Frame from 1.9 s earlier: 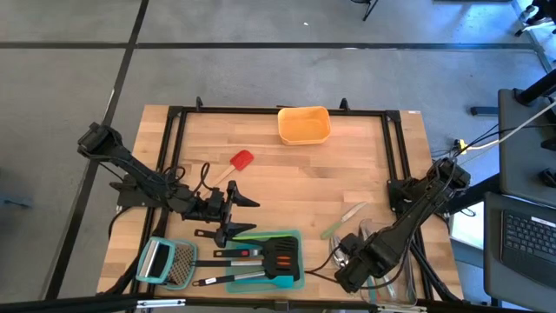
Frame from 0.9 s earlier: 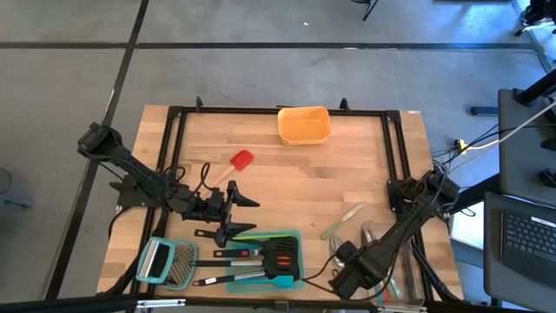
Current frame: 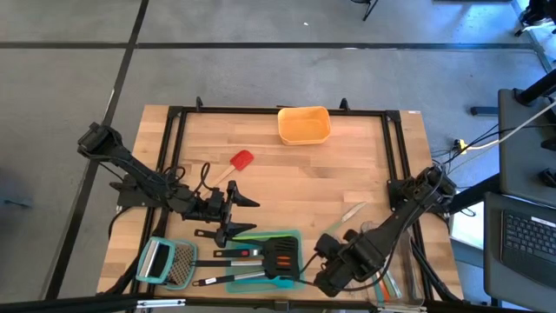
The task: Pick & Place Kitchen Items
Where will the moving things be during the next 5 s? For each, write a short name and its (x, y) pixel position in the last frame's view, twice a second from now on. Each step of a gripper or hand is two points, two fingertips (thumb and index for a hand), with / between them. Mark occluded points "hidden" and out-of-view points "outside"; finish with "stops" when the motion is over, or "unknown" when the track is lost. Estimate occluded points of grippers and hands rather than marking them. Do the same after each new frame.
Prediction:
robot's left gripper: (260, 206)/(257, 225) (260, 208)/(256, 228) (260, 212)/(256, 231) (260, 213)/(256, 232) (264, 184)/(269, 201) (267, 160)/(275, 175) (270, 145)/(278, 160) (271, 142)/(278, 157) (272, 143)/(279, 159) (275, 148)/(280, 164) (277, 157)/(281, 174)
robot's right gripper: (332, 264)/(332, 264) (322, 293)/(322, 293) outside (312, 280)/(312, 280) (316, 211)/(316, 211) (313, 185)/(313, 185) (311, 159)/(311, 159) (313, 169)/(313, 169) (327, 221)/(327, 221) (342, 262)/(343, 262) (334, 283)/(341, 275)

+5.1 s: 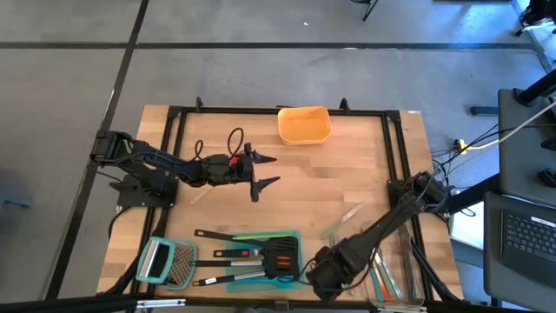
metal spoon: (342, 263) (342, 263) (342, 263) (342, 263) (341, 263) (336, 262) (334, 262) (320, 247) (317, 239) (313, 232) (302, 223)
robot's left gripper: (277, 159)/(280, 176) (278, 161)/(280, 179) (277, 161)/(280, 178) (277, 161)/(280, 178) (277, 161)/(280, 178) (277, 161)/(280, 178) (277, 161)/(280, 178) (279, 163)/(280, 181) (279, 166)/(279, 184) (279, 169)/(278, 187) (280, 174)/(277, 192)
robot's right gripper: (337, 287)/(344, 279) (343, 291)/(352, 281) (346, 287)/(355, 277) (347, 285)/(356, 277) (349, 283)/(354, 279) (349, 281)/(353, 278) (347, 278)/(350, 276) (334, 263)/(336, 261) (337, 260)/(339, 257) (325, 244)/(328, 241) (312, 208)/(315, 205)

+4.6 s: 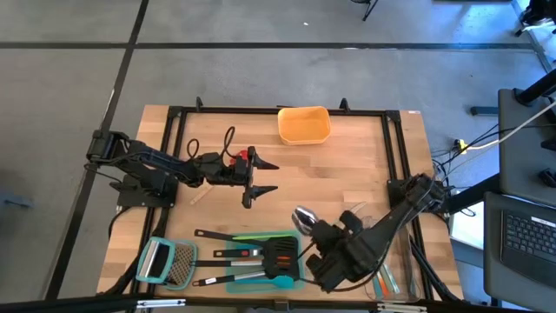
metal spoon: (313, 230) (300, 221) (285, 215) (265, 225) (258, 224) (246, 221) (235, 217) (229, 214) (226, 211) stops
robot's left gripper: (279, 169)/(278, 187) (279, 180)/(273, 198) (275, 190)/(268, 211) (275, 200)/(267, 219) (272, 209)/(265, 229) (242, 209)/(240, 231) (228, 202)/(230, 223) (234, 207)/(233, 229) (237, 207)/(236, 229) (243, 203)/(242, 222) (243, 212)/(242, 217)
robot's right gripper: (322, 239)/(325, 235) (306, 205)/(308, 201) (283, 207)/(285, 203) (262, 223)/(263, 218) (256, 227)/(257, 222) (251, 222)/(252, 216) (233, 222)/(233, 216) (231, 218)/(231, 213) stops

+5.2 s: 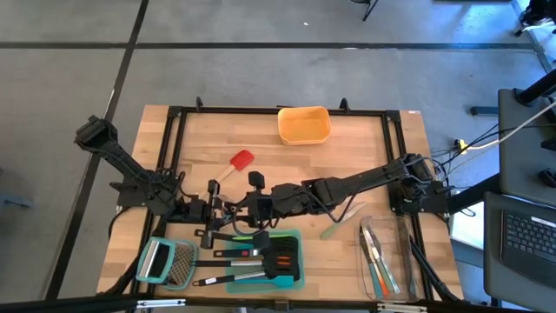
metal spoon: (224, 210) (225, 210) (227, 209) (228, 209) (230, 207) (234, 205) (238, 203) (251, 163) (268, 130) (290, 111) (304, 103)
robot's left gripper: (243, 212)/(242, 217) (243, 213)/(243, 218) (244, 212)/(243, 217) (243, 211)/(242, 216) (243, 212)/(242, 217) (243, 213)/(242, 218) (249, 207)/(248, 212) (262, 177)/(262, 181) (266, 143)/(266, 147) (284, 124)/(284, 127) (289, 117)/(289, 120)
robot's right gripper: (228, 216)/(227, 210) (234, 217)/(234, 206) (259, 226)/(259, 213) (282, 231)/(281, 219) (284, 225)/(285, 213) (270, 227)/(270, 215) (292, 205)/(292, 193) (298, 175)/(297, 164) (305, 147)/(304, 137) (312, 132)/(313, 123) (326, 126)/(327, 118)

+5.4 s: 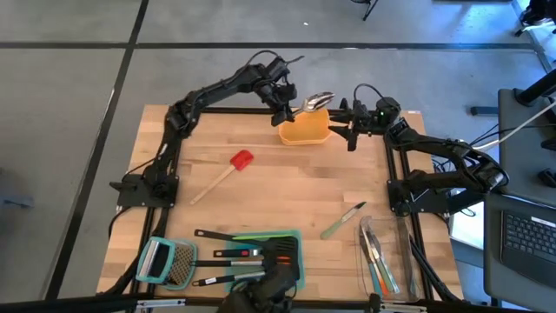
metal spoon: (311, 105) (311, 110) (310, 114) (310, 120) (310, 124) (308, 127) (308, 127) (310, 121) (302, 122) (298, 124) (298, 126)
operator's hand: outside outside (242, 307)/(241, 293) (250, 308)/(248, 296) (255, 310)/(253, 301) (256, 311)/(255, 302) (256, 311)/(255, 303) (254, 310)/(253, 300) stops
robot's left gripper: (294, 118)/(294, 120) (295, 121)/(295, 123) (293, 124)/(293, 126) (290, 127)/(290, 130) (289, 131)/(290, 133) (287, 135)/(287, 138) (286, 134)/(287, 136) (290, 127)/(290, 129) (277, 127)/(277, 129) stops

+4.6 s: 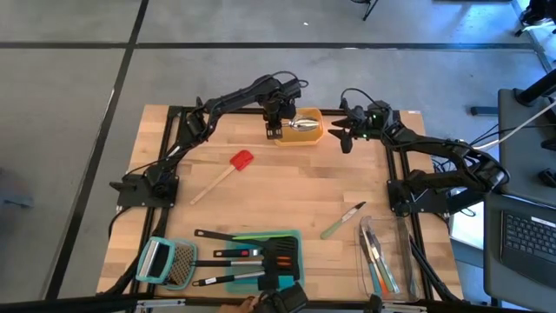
robot's left gripper: (274, 127)/(275, 130) (274, 129)/(275, 132) (274, 130)/(274, 133) (272, 132)/(272, 135) (272, 132)/(272, 135) (272, 134)/(273, 136) (272, 132)/(272, 135) (273, 117)/(274, 124) (274, 113)/(275, 120) (274, 109)/(276, 115) (291, 97)/(292, 103)
robot's right gripper: (328, 130)/(331, 123) (323, 133)/(326, 125) (318, 129)/(322, 121) (312, 132)/(315, 122) (302, 141)/(304, 128) (303, 137)/(305, 129) (304, 135)/(304, 134) (303, 130)/(304, 129) (305, 132)/(305, 131) (305, 135)/(305, 135) (309, 136)/(309, 136)

